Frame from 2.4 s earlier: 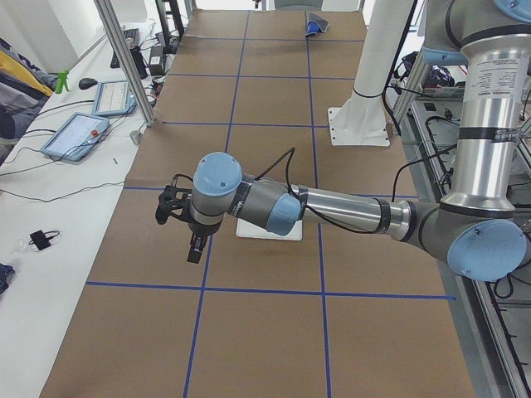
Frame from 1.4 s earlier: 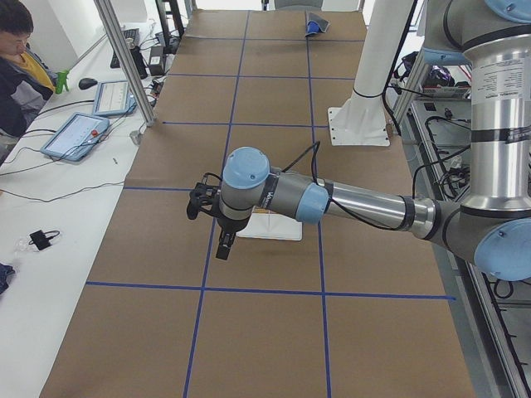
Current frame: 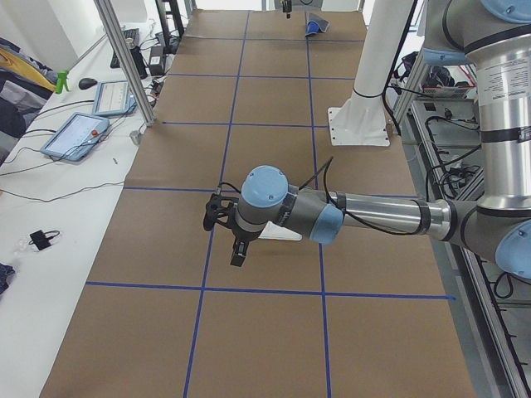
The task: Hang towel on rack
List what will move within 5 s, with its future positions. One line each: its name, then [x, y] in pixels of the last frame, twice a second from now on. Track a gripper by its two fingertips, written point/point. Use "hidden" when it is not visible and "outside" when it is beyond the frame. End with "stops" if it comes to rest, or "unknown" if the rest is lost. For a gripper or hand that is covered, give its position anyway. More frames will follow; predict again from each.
grey and blue towel: [315, 25] [315, 25] [315, 25] [315, 25] [315, 25] [315, 25] [315, 25] [308, 23] [294, 22] [275, 22] [257, 22]
robot's left gripper: [234, 259]/[242, 230] [234, 259]/[242, 230] [235, 257]/[242, 228] [235, 255]/[242, 226] [236, 253]/[242, 224] [238, 252]/[244, 223] [239, 253]/[244, 224] [240, 252]/[245, 224] [240, 248]/[245, 219] [229, 216]/[230, 189] [214, 167]/[209, 142]
robot's right gripper: [288, 18]/[285, 12] [299, 20]/[292, 15] [305, 20]/[297, 16] [312, 20]/[303, 19] [316, 19]/[307, 19] [316, 18]/[308, 18] [317, 18]/[309, 18] [309, 17]/[309, 17] [284, 1]/[283, 1] outside [256, 9]/[256, 8]

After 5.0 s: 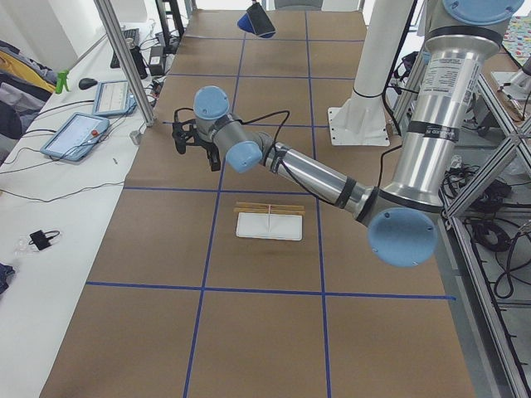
grey and blue towel: [257, 22] [253, 33] [246, 40] [239, 46] [232, 52] [233, 54] [235, 54] [237, 55] [238, 54] [239, 53] [240, 60]
robot's left gripper: [214, 169]/[210, 144] [215, 136]/[208, 113] [227, 111]/[220, 90] [237, 96]/[222, 81] [252, 86]/[233, 75] [262, 79]/[244, 70] [262, 78]/[244, 70] [259, 76]/[241, 67] [258, 75]/[241, 67] [255, 74]/[242, 67] [249, 70]/[248, 70]
robot's right gripper: [257, 8]/[257, 8] [250, 21]/[251, 21] [245, 35]/[245, 35] [238, 35]/[238, 35] [232, 38]/[233, 38] [230, 44]/[231, 44] [233, 43]/[233, 43] [237, 42]/[237, 42] [239, 40]/[240, 41] stops

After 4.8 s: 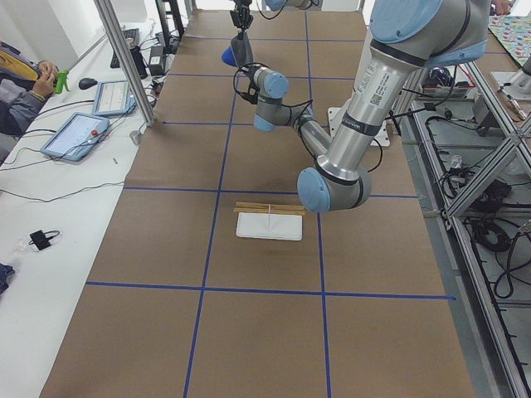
grey and blue towel: [240, 53] [241, 74] [243, 94] [242, 120] [241, 139] [242, 153] [243, 178] [245, 202] [246, 214] stops
robot's left gripper: [251, 71]/[246, 69] [247, 70]/[247, 70] [243, 71]/[242, 71] [241, 92]/[241, 91] [236, 112]/[236, 112] [239, 141]/[239, 141] [241, 177]/[241, 176] [241, 212]/[242, 211] [244, 224]/[244, 223] [241, 235]/[244, 219] [236, 253]/[241, 225]
robot's right gripper: [241, 40]/[241, 40] [241, 39]/[243, 40] [238, 36]/[247, 40] [236, 35]/[246, 38] [237, 36]/[245, 38] [235, 35]/[244, 36] stops

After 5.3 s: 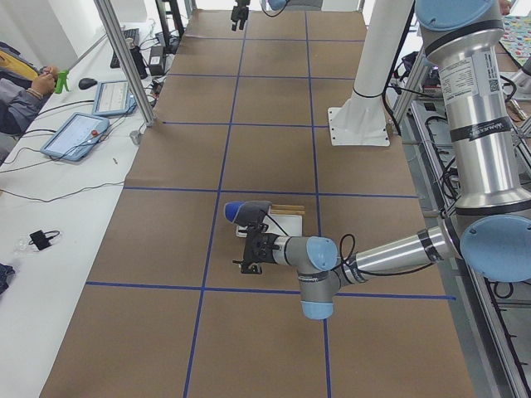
robot's left gripper: [232, 265]/[237, 237] [204, 276]/[212, 251] [194, 264]/[202, 238] [207, 260]/[219, 235] [223, 268]/[233, 242] [229, 260]/[237, 233] [232, 256]/[240, 229] [232, 255]/[240, 228] [232, 255]/[238, 228] stops
robot's right gripper: [236, 29]/[242, 28] [248, 22]/[250, 17] [259, 22]/[258, 16] [263, 22]/[261, 15] [261, 14]/[257, 8] [262, 13]/[256, 7] [261, 11]/[255, 5] [261, 10]/[256, 4] [261, 10]/[255, 4] [263, 13]/[258, 8] [266, 14]/[263, 9]

